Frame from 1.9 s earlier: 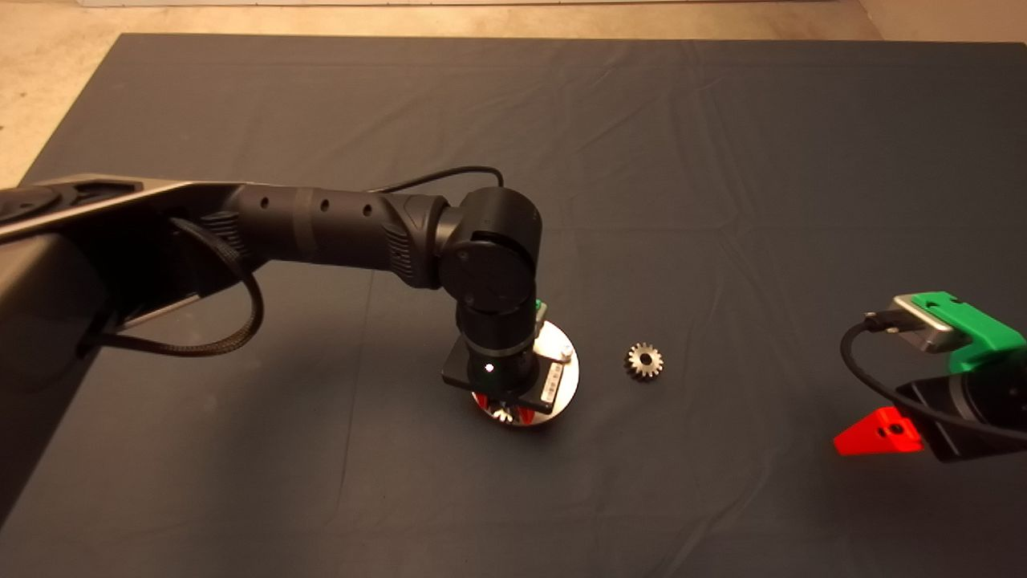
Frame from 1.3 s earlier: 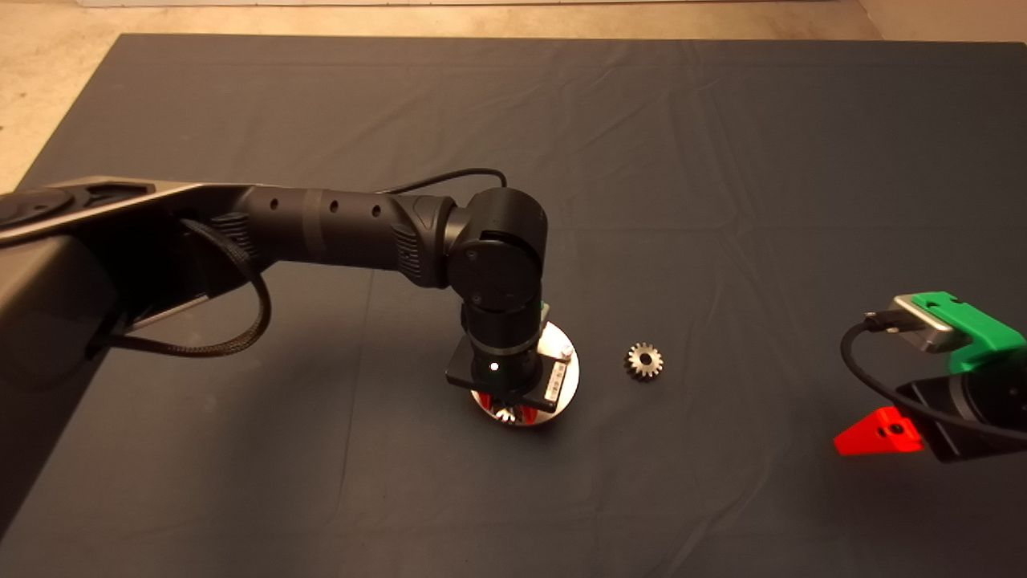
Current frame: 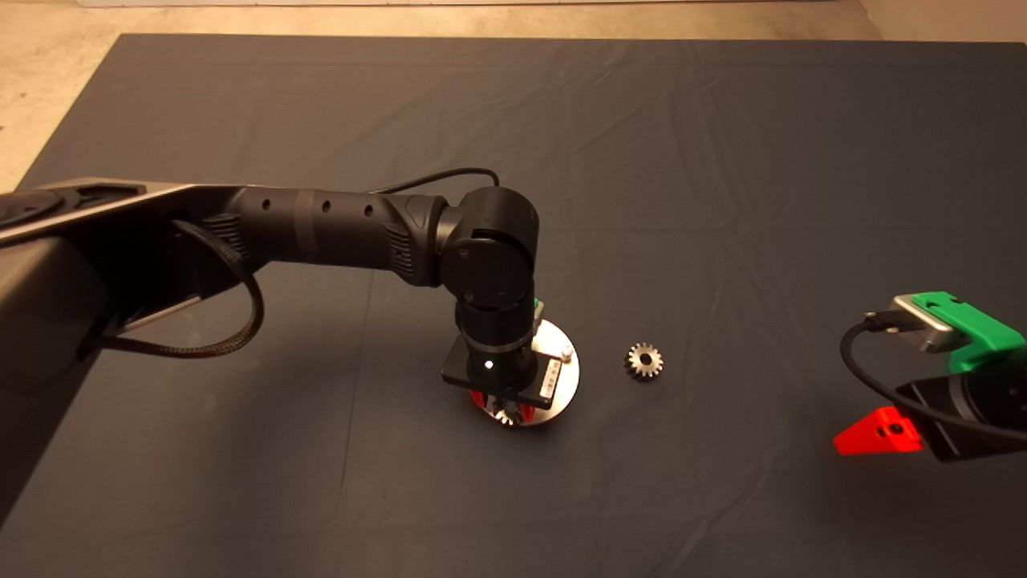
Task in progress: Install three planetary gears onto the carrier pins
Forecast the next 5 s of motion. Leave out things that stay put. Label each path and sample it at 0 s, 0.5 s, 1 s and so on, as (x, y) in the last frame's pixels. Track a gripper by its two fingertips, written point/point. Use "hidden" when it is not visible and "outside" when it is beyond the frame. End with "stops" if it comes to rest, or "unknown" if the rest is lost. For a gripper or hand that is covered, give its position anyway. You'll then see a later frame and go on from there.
robot's left gripper: (494, 410)/(525, 418) (444, 417)/(485, 424) (291, 451)/(350, 450) (205, 525)/(279, 526) (158, 536)/(250, 529) (135, 542)/(233, 535) (129, 543)/(232, 537) (122, 547)/(227, 539) (116, 555)/(222, 547) stops
robot's right gripper: (847, 449)/(941, 437) (847, 450)/(941, 438) (804, 453)/(883, 423) (732, 427)/(798, 394) (704, 426)/(752, 379) (683, 413)/(712, 355) (670, 411)/(683, 346) (662, 387)/(674, 321) (658, 383)/(670, 316) (656, 397)/(665, 327) (649, 402)/(657, 333)

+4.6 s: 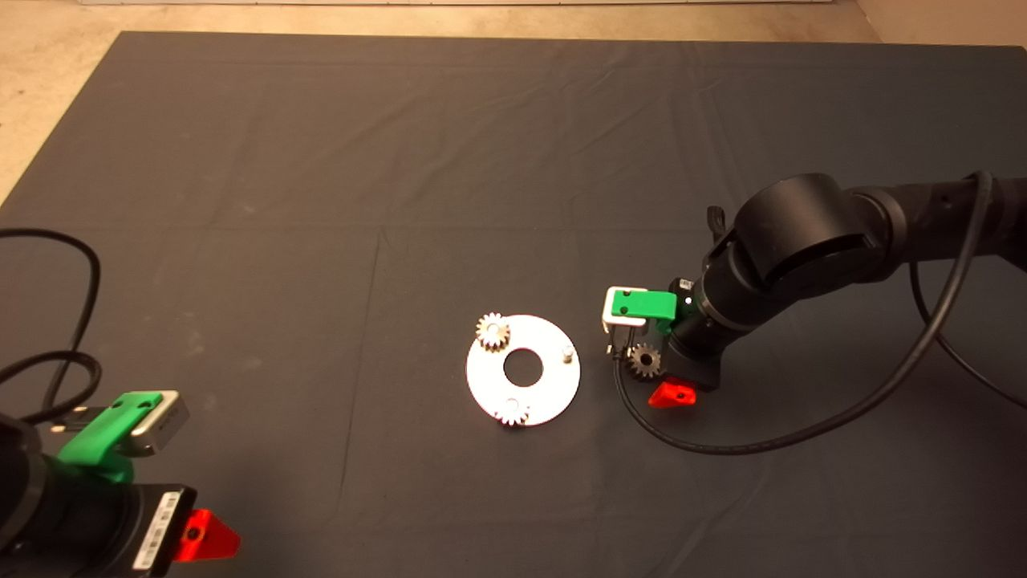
small silver gear: (644, 361) (644, 361) (644, 361) (644, 361) (644, 361) (644, 361) (644, 361) (644, 361) (644, 361) (638, 357) (626, 350)
robot's right gripper: (655, 398)/(664, 329) (649, 403)/(657, 334) (645, 399)/(655, 336) (645, 393)/(654, 338) (645, 387)/(653, 339) (643, 384)/(650, 342) (642, 381)/(648, 346) (641, 378)/(645, 350) (639, 378)/(643, 351) (637, 379)/(639, 352) (637, 361)/(638, 332)

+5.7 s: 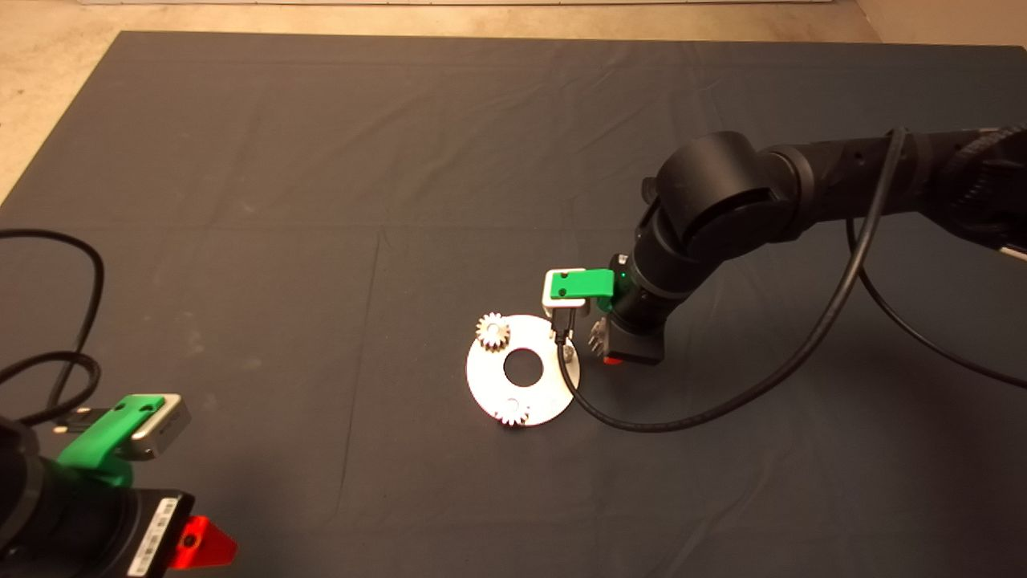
small silver gear: (607, 339) (593, 345) (584, 350) (583, 344) (579, 334) (571, 336) (571, 339) stops
robot's right gripper: (610, 356)/(612, 327) (597, 364)/(598, 335) (587, 368)/(588, 339) (585, 363)/(585, 334) (582, 350)/(581, 322) (573, 351)/(573, 322) (572, 354)/(572, 325) (572, 359)/(572, 331) stops

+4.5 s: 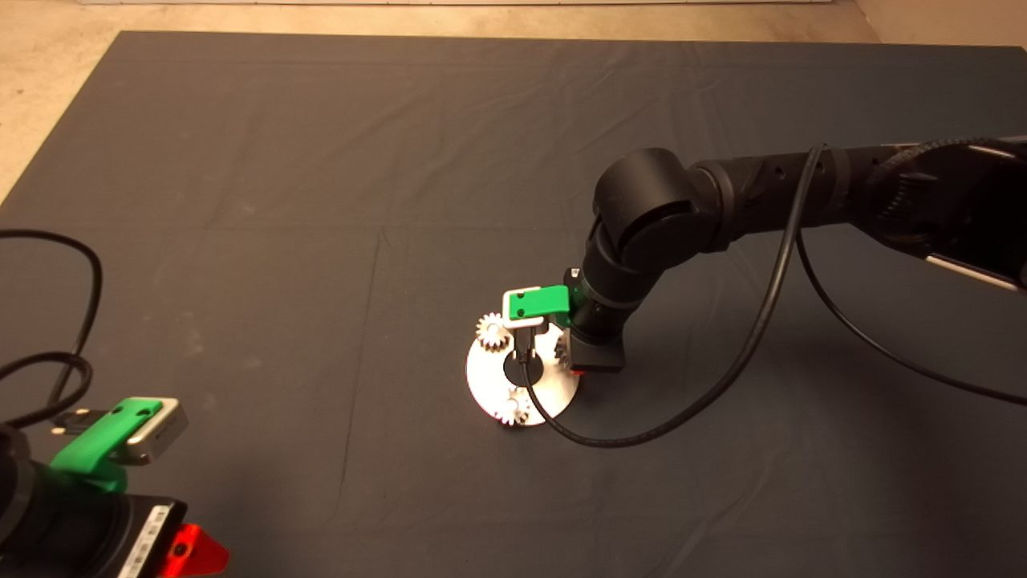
robot's right gripper: (573, 366)/(572, 337) (572, 363)/(570, 335) (569, 355)/(568, 327) (569, 355)/(568, 327) (570, 366)/(569, 337) (571, 366)/(569, 338) (571, 367)/(569, 338) (570, 366)/(569, 337) (570, 367)/(568, 336) (572, 371)/(569, 332) (620, 350)/(617, 303)

